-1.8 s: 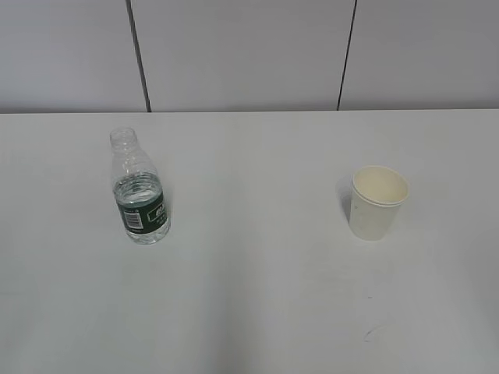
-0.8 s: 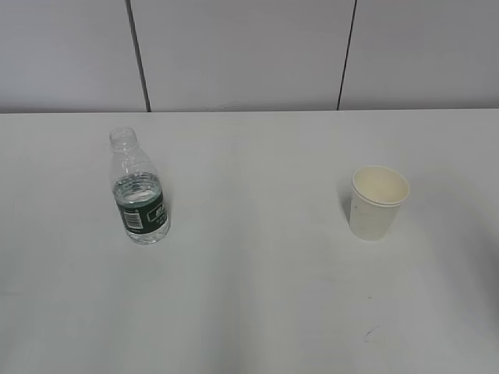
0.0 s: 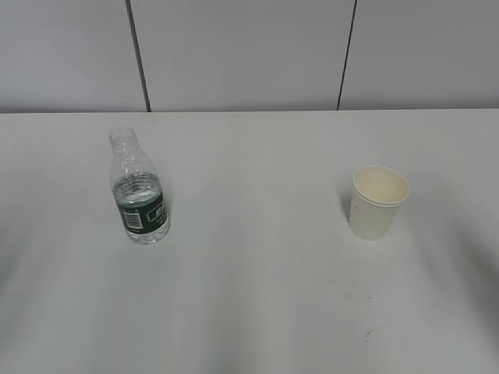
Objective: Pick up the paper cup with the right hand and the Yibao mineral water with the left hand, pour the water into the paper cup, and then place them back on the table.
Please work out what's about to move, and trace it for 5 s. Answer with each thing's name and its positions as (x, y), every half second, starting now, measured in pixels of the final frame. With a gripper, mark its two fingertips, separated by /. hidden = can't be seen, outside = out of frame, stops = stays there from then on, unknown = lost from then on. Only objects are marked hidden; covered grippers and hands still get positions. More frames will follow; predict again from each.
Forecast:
robot's left gripper: outside outside outside/(11, 169) (34, 163)/(54, 168) (39, 171)/(59, 176) stops
robot's right gripper: outside (491, 145)/outside (456, 161)/outside (407, 222)/(443, 214) (401, 235)/(436, 227) (388, 240)/(431, 234) (373, 217)/(414, 212) (362, 218)/(400, 213) (358, 211)/(397, 206) (354, 215)/(391, 209) (352, 208)/(389, 202)

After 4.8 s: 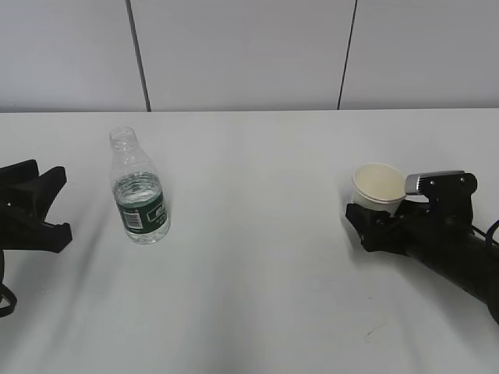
white paper cup: (376, 199) (372, 201) (369, 202) (364, 204) (362, 206) (361, 206) (358, 209) (352, 211) (337, 213) (322, 215) (299, 208)
robot's left gripper: (40, 171)/(59, 177) (40, 171)/(59, 177) (42, 172)/(61, 178) (55, 197)/(98, 215) (89, 205)/(128, 222) (123, 198)/(157, 215) (135, 189)/(165, 203) (140, 191)/(161, 201) (142, 192)/(162, 202) (145, 193)/(165, 204) (146, 193)/(166, 204)
robot's right gripper: (353, 211)/(390, 205) (353, 208)/(387, 203) (352, 209)/(381, 204) (344, 214)/(371, 206) (342, 215)/(369, 207) (342, 215)/(369, 207) (341, 215)/(369, 207) (330, 221)/(355, 209) (315, 228)/(337, 214) (304, 229)/(324, 213) (287, 216)/(303, 201)

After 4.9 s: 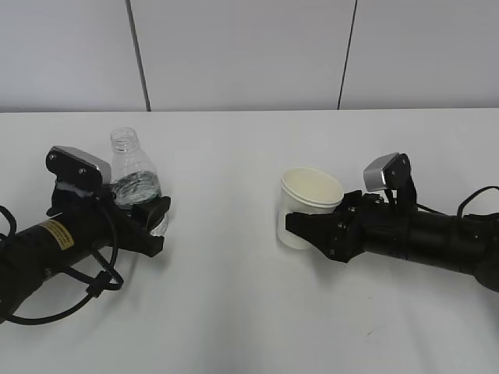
clear water bottle with green label: (138, 188) (140, 178) (133, 170) (122, 159) (125, 154) (129, 145) (132, 146) (127, 149) (115, 148) (111, 144) (104, 140)
white paper cup: (309, 208) (268, 208) (245, 210) (233, 201) (232, 201) (231, 197) (226, 194) (214, 198) (208, 203) stops
robot's left gripper: (146, 193)/(166, 204) (148, 182)/(168, 194) (139, 174)/(159, 188) (123, 165)/(142, 183) (124, 157)/(140, 177) (126, 141)/(139, 164) (130, 137)/(139, 162) (124, 144)/(130, 170) (111, 142)/(114, 170) (111, 139)/(111, 167) (104, 133)/(103, 161)
robot's right gripper: (292, 220)/(309, 205) (254, 222)/(269, 205) (234, 225)/(248, 207) (225, 215)/(238, 197) (225, 216)/(237, 197) (224, 212)/(235, 192) (222, 207)/(233, 186) (206, 218)/(216, 194) stops

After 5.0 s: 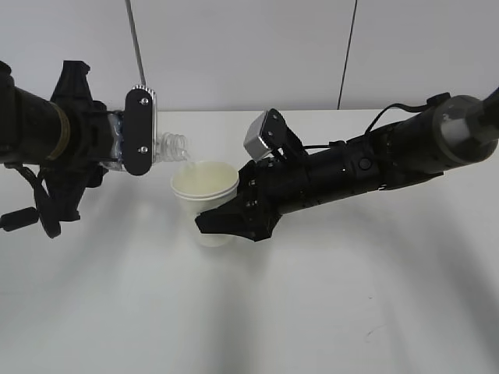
robot's left gripper: (104, 133)/(103, 161) (104, 129)/(101, 157) (101, 126)/(98, 154) (104, 125)/(99, 153) (103, 124)/(98, 151) (103, 123)/(98, 151) (101, 121)/(95, 148) stops

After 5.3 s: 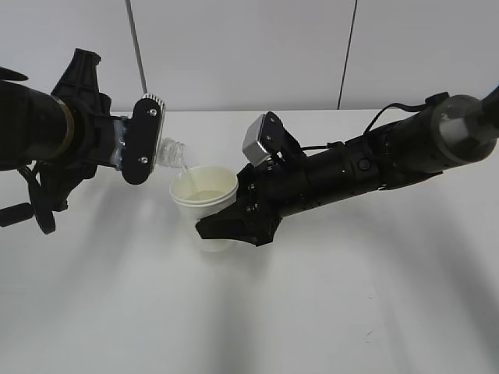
clear water bottle with green label: (104, 139) (104, 139) (105, 139) (106, 135) (116, 134) (119, 130) (118, 120) (121, 113) (127, 128) (130, 123) (143, 133)
white paper cup: (207, 207) (207, 207) (207, 207) (207, 205) (210, 200) (216, 191) (224, 179) (240, 163) (260, 147) (286, 132) (302, 125)
robot's left gripper: (102, 119)/(96, 146) (102, 119)/(96, 146) (102, 119)/(97, 146) (98, 120)/(101, 148) (111, 133)/(124, 157) (114, 134)/(133, 153) (113, 127)/(134, 141) (120, 126)/(140, 137) (130, 142)/(148, 152) (140, 135)/(156, 143) (153, 143)/(169, 150)
robot's right gripper: (204, 227)/(212, 201) (204, 227)/(212, 201) (204, 227)/(212, 201) (203, 225)/(212, 200) (204, 216)/(216, 193) (206, 202)/(221, 183) (214, 191)/(232, 175) (229, 172)/(251, 161) (244, 154)/(269, 147) (271, 138)/(297, 135) (291, 131)/(316, 128)

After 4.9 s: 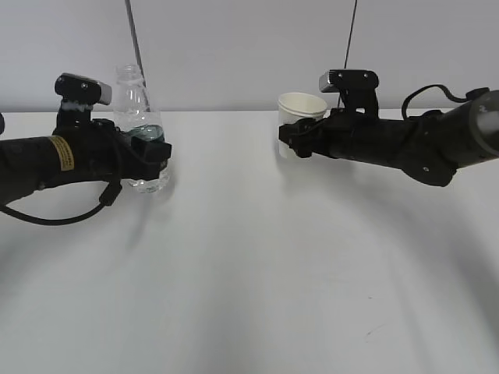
clear water bottle with green label: (142, 132) (144, 136) (147, 139) (149, 142) (149, 142) (147, 141) stops
white paper cup: (301, 125) (304, 123) (308, 122) (310, 121) (310, 128) (309, 140) (309, 146) stops
robot's right gripper: (286, 133)/(311, 130) (295, 129)/(320, 125) (295, 129)/(320, 125) (295, 131)/(320, 127) (294, 139)/(318, 134) (294, 149)/(318, 145) (293, 154)/(317, 149) stops

